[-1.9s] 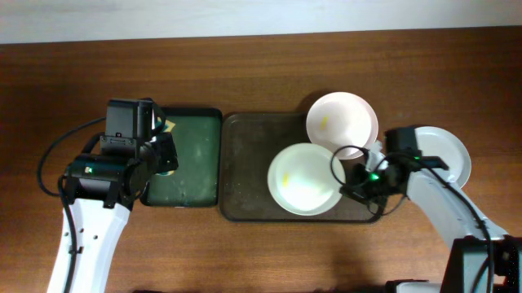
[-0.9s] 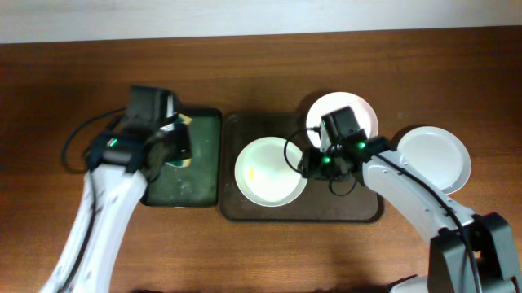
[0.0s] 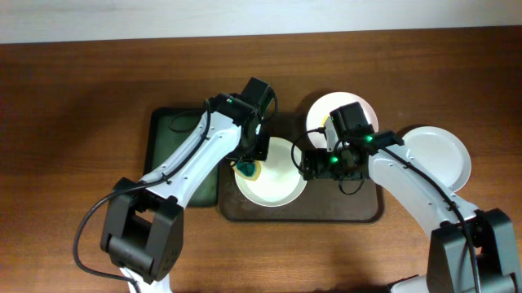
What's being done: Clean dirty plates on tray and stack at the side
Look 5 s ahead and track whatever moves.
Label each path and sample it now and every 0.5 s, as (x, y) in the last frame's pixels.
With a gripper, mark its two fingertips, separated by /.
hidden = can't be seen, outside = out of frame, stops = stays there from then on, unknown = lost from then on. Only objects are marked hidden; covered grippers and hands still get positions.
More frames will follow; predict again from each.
pale green plate: (271, 172) (271, 172) (271, 172) (272, 172) (271, 172) (271, 172) (271, 173) (270, 177) (270, 181) (272, 183) (270, 178)
green and yellow sponge: (250, 160) (251, 159) (250, 160) (250, 162) (252, 160) (253, 158) (252, 161) (250, 169) (253, 176) (258, 175) (246, 129)
robot's left gripper: (252, 157)/(252, 157) (253, 156)/(253, 156) (253, 156)/(253, 156) (252, 159)/(252, 159) (253, 161)/(253, 161) (254, 154)/(254, 154) (254, 153)/(254, 153) (250, 168)/(250, 168) (255, 178)/(255, 178) (270, 191)/(270, 191) (263, 140)/(263, 140)
robot's right gripper: (301, 170)/(334, 171) (301, 170)/(334, 171) (301, 170)/(334, 171) (300, 152)/(333, 153) (315, 172)/(323, 173) (307, 171)/(317, 171) (303, 176)/(303, 176) stops

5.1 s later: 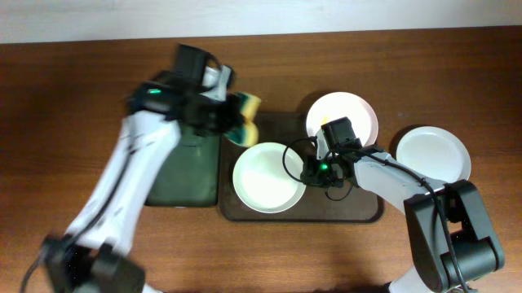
pale green plate: (269, 177) (272, 178) (352, 116) (448, 149) (472, 154) (463, 148) (465, 147) (467, 146) (449, 150) (435, 159) (433, 159)
green and yellow sponge: (244, 120) (181, 142) (188, 145) (192, 143) stops
robot's left gripper: (243, 121)/(243, 121) (179, 139)/(179, 139) (188, 143)/(188, 143) (194, 140)/(194, 140) stops
robot's right gripper: (302, 178)/(303, 178) (305, 178)/(305, 178) (395, 127)/(395, 127) (513, 175)/(513, 175) (517, 158)/(517, 158) (471, 140)/(471, 140) (456, 149)/(456, 149) (509, 171)/(509, 171) (480, 175)/(480, 175) (460, 164)/(475, 185) (375, 104)/(400, 107)

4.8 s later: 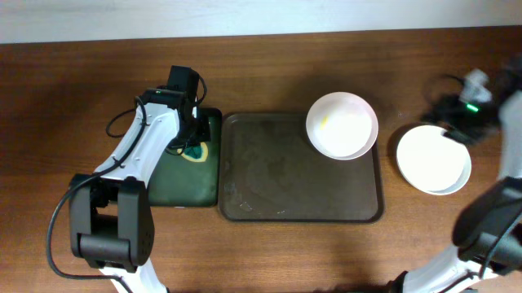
pale pink plate: (342, 125) (342, 125) (340, 121) (321, 136) (299, 160) (289, 171) (289, 171) (291, 172) (291, 175) stops
green and yellow sponge: (194, 142) (194, 144) (194, 144) (193, 144) (190, 129) (212, 119) (253, 131) (264, 144) (271, 153) (273, 160) (276, 166)
robot's left gripper: (195, 141)/(195, 141) (195, 142)/(195, 142) (195, 142)/(195, 142) (193, 142)/(193, 142) (191, 135)/(191, 135) (215, 114)/(215, 114) (255, 130)/(255, 130) (269, 148)/(269, 148) (271, 149)/(271, 149) (275, 160)/(275, 160) (278, 165)/(278, 165)
robot's right gripper: (412, 117)/(433, 129) (364, 113)/(385, 115) (371, 121)/(375, 121) (363, 130)/(364, 130) (313, 164)/(331, 163) (321, 177)/(343, 178) (318, 179)/(334, 181) (323, 181)/(332, 183) (325, 181)/(325, 181) stops

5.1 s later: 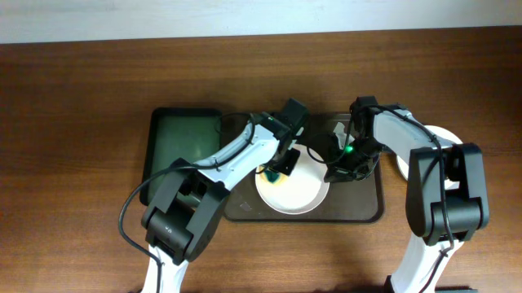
pale pink plate: (292, 179) (293, 177) (292, 173) (292, 173) (292, 173) (287, 141) (230, 134) (195, 126) (207, 127) (280, 139) (380, 154)
green and yellow sponge: (277, 167) (287, 173) (229, 138) (190, 157) (193, 156) (193, 156) (193, 156) hidden (193, 156) stops
robot's left gripper: (280, 167)/(280, 167) (304, 180)/(304, 180) (215, 128)/(215, 128) (189, 154)/(195, 154) (155, 123)/(193, 113) (112, 91)/(160, 78) stops
robot's right gripper: (326, 181)/(326, 181) (326, 179)/(326, 179) (323, 178)/(328, 179) (322, 177)/(329, 179) (321, 176)/(327, 177) (322, 141)/(322, 141) (261, 119)/(261, 119) (236, 116)/(236, 116) (230, 121)/(230, 121) (338, 116)/(338, 116) (469, 167)/(469, 167)

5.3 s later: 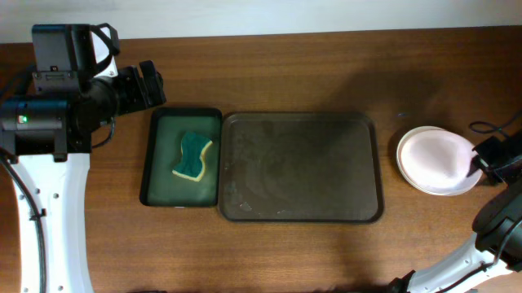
robot's left gripper: (112, 92)/(160, 80) (112, 92)/(160, 80) (112, 92)/(160, 80) (112, 92)/(160, 80) (112, 93)/(160, 80) (112, 93)/(161, 80) (112, 93)/(161, 80) (112, 93)/(161, 80) (112, 93)/(161, 80) (88, 122)/(144, 108) (71, 221)/(130, 207)
robot's right gripper: (467, 176)/(477, 186) (401, 137)/(428, 159) (344, 135)/(374, 145) (338, 125)/(372, 123) (407, 188)/(482, 147) (370, 182)/(425, 163) (366, 172)/(412, 164) (361, 180)/(404, 173) stops

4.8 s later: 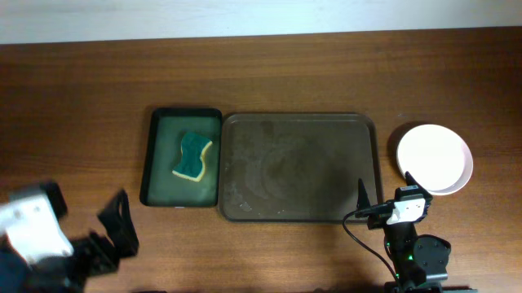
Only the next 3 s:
robot's left gripper: (62, 206)/(125, 191) (69, 198)/(129, 195) (106, 172)/(158, 177) (129, 189)/(170, 181) stops

